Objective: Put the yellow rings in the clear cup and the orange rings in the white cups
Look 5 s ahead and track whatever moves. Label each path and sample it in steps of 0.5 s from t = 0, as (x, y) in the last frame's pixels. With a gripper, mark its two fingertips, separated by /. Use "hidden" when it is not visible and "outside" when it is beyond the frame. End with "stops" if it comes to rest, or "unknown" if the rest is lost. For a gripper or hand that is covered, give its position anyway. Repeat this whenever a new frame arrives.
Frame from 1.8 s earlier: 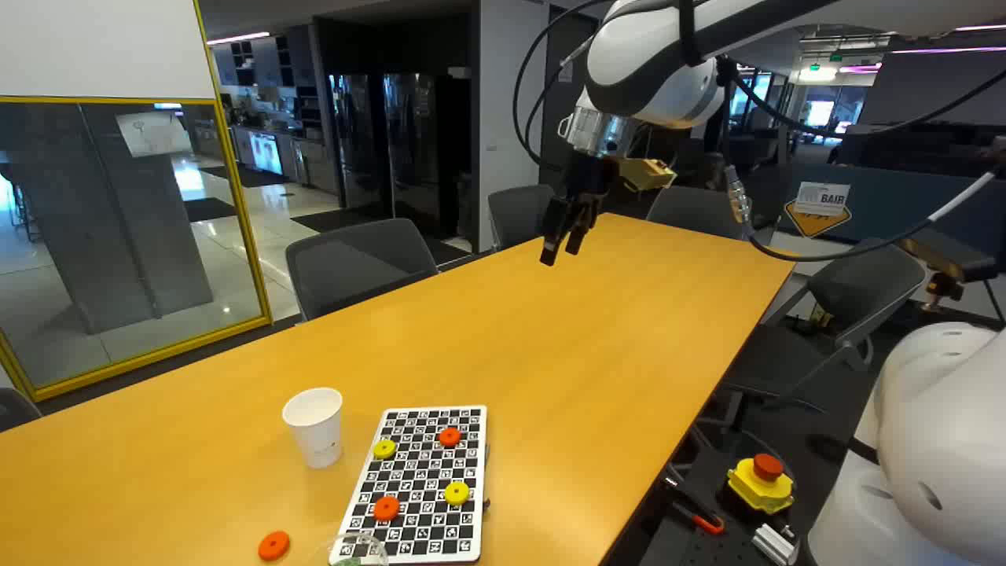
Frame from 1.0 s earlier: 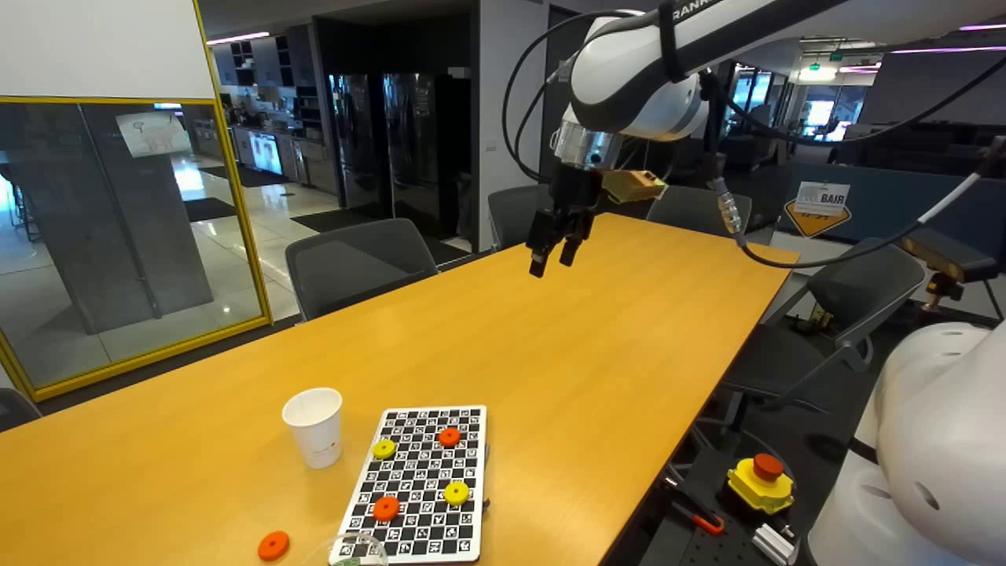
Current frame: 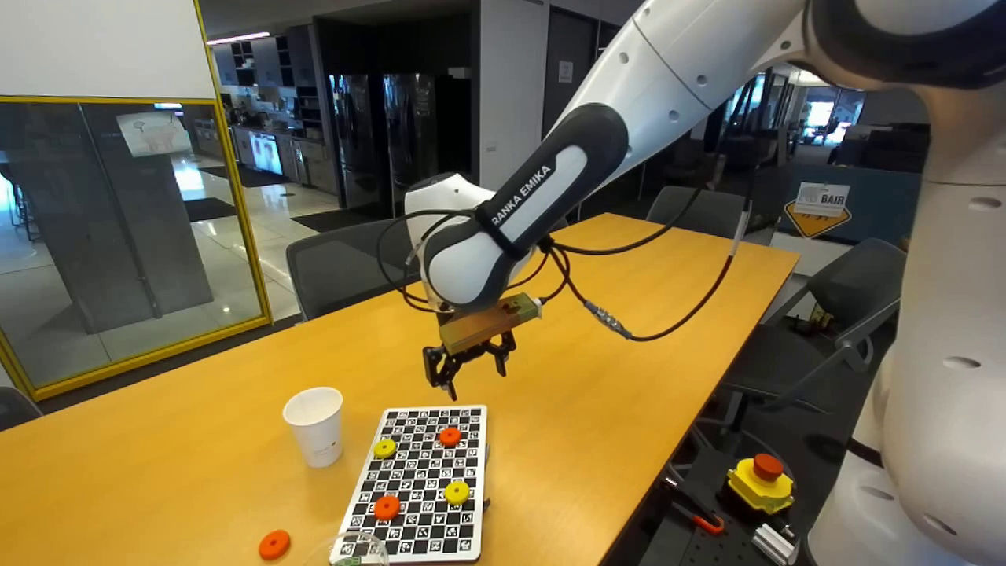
orange ring: (450, 437) (450, 437) (450, 437) (450, 437) (450, 437) (450, 437) (452, 434) (444, 424) (402, 387) (352, 375) (329, 385)
gripper: (501, 373)/(457, 395) (476, 399)/(429, 418) (474, 413)/(426, 429) (473, 422)/(427, 438) (474, 426)/(429, 442) (476, 425)/(432, 441) (465, 431)/(444, 438) (457, 422)/(436, 429) (415, 384)/(393, 391) (366, 370)/(342, 378) (342, 380)/(318, 390)

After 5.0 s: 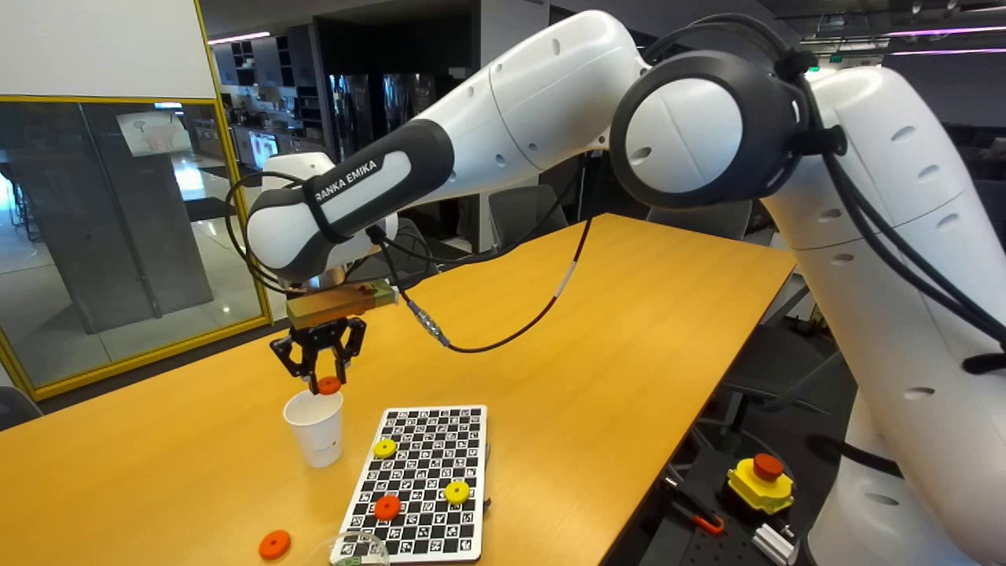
gripper: (342, 380)/(318, 390) (331, 390)/(307, 400) (334, 386)/(292, 405) (339, 365)/(287, 388) (370, 350)/(324, 375) (414, 374)/(372, 402) (421, 404)/(383, 437) (421, 419)/(386, 454) (412, 418)/(378, 450) (405, 426)/(371, 457) (406, 429)/(372, 459)

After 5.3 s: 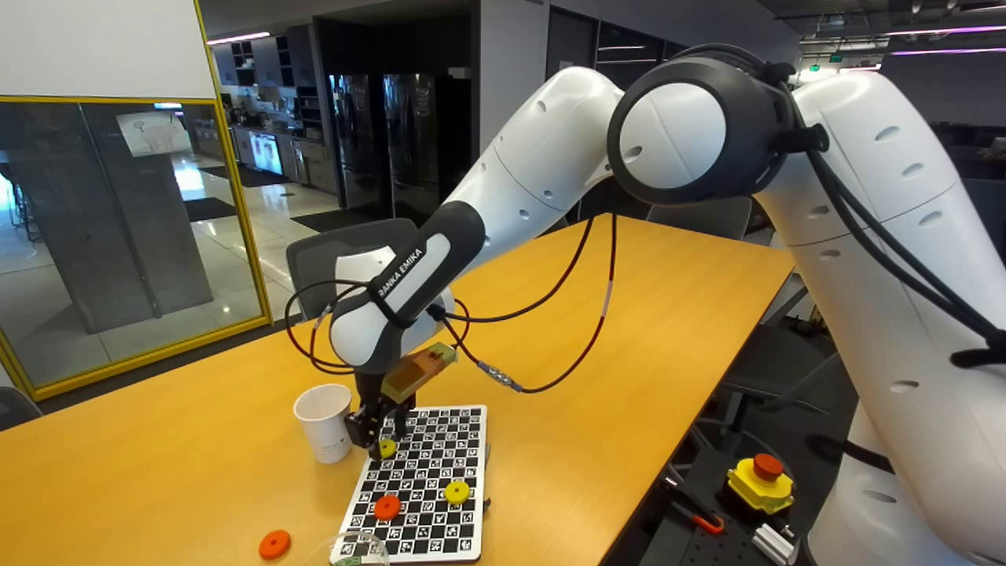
yellow ring: (385, 448) (389, 439) (386, 428) (374, 433) (366, 474) (357, 515) (351, 541) (348, 545) (344, 549) hidden hidden
gripper: (401, 435)/(377, 456) (397, 437)/(382, 451) (396, 416)/(380, 429) (381, 423)/(364, 440) (363, 465)/(346, 489) (361, 513)/(345, 547) (352, 523)/(337, 559) (352, 529)/outside (347, 533)/outside (353, 509)/outside (366, 424)/(329, 480)

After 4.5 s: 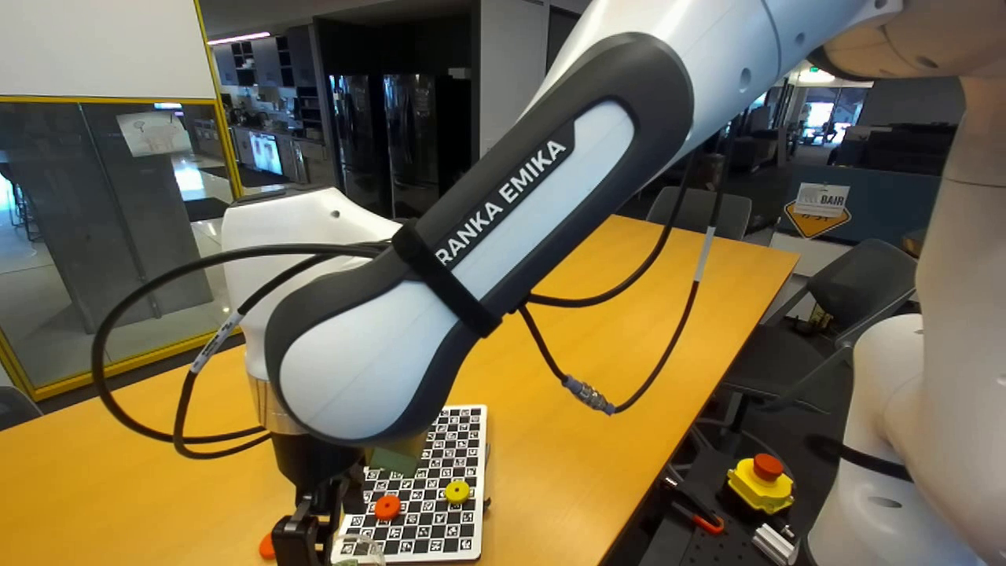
gripper: (353, 512)/outside (363, 431)/(326, 489) (426, 383)/(387, 421) (459, 427)/(419, 466) (471, 451)/(429, 489) (477, 466)/(436, 504) (481, 476)/(440, 515) (478, 475)/(438, 514) (476, 472)/(435, 510) (468, 479)/(444, 501) (463, 480)/(445, 496)

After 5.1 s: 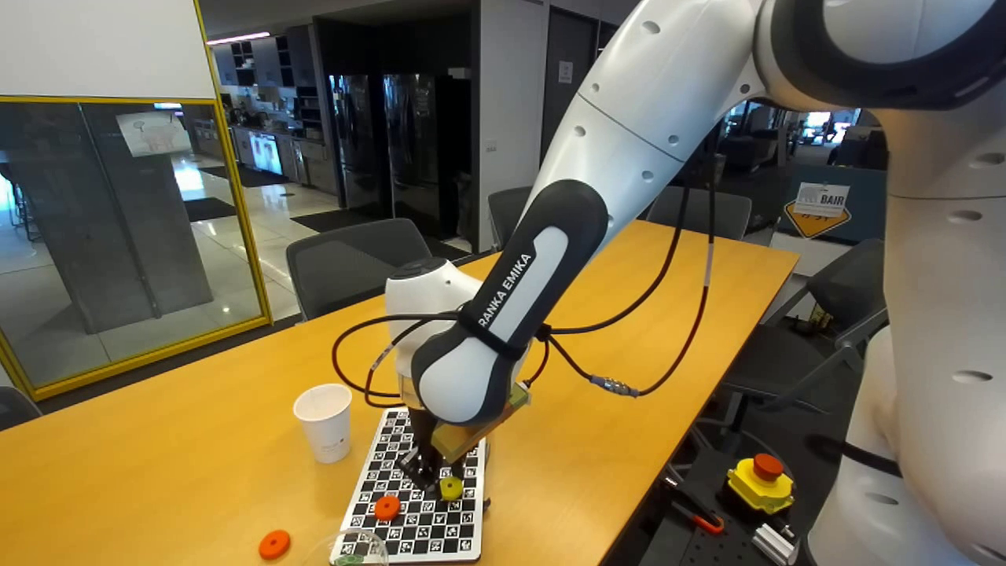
yellow ring: (450, 489) (414, 501) (382, 520) (365, 549) (360, 557) hidden hidden hidden hidden hidden hidden
gripper: (457, 478)/(438, 495) (415, 474)/(394, 494) (385, 502)/(364, 531) (365, 536)/outside (358, 540)/outside (356, 530)/outside (356, 486)/(308, 560) (385, 417)/(337, 462) (407, 439)/(361, 478) (411, 476)/(363, 520) (414, 486)/(366, 530)

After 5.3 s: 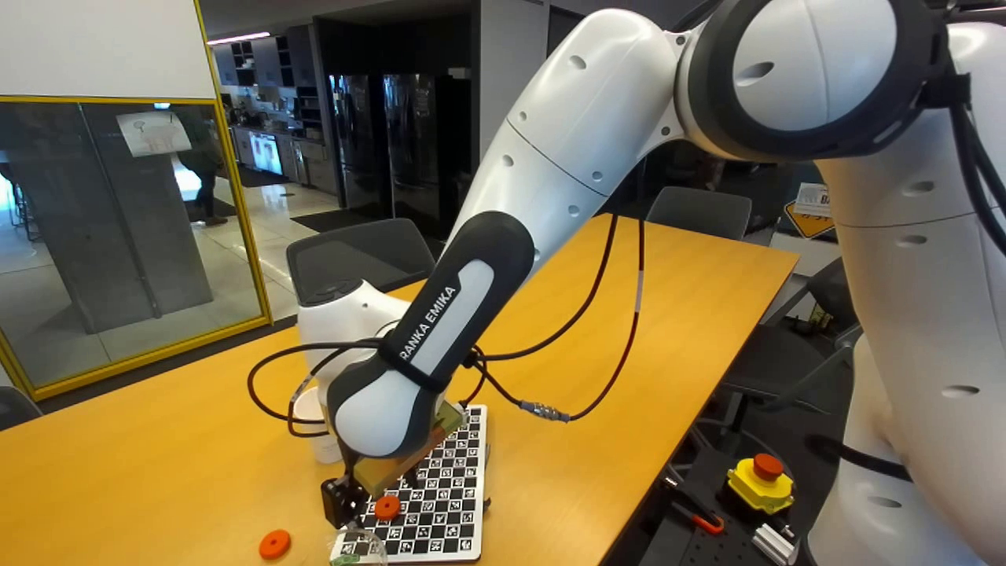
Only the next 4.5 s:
orange ring: (387, 508) (385, 506) (383, 504) (379, 493) (352, 418) (337, 388) (327, 387) (324, 392) hidden hidden
gripper: (410, 486)/(362, 529) (410, 490)/(362, 533) (401, 501)/(370, 528) (391, 488)/(369, 506) (367, 415)/(343, 427) (352, 383)/(329, 395) (341, 383)/(318, 395) (339, 390)/(316, 402) (342, 382)/(303, 402) (324, 391)/(270, 421)

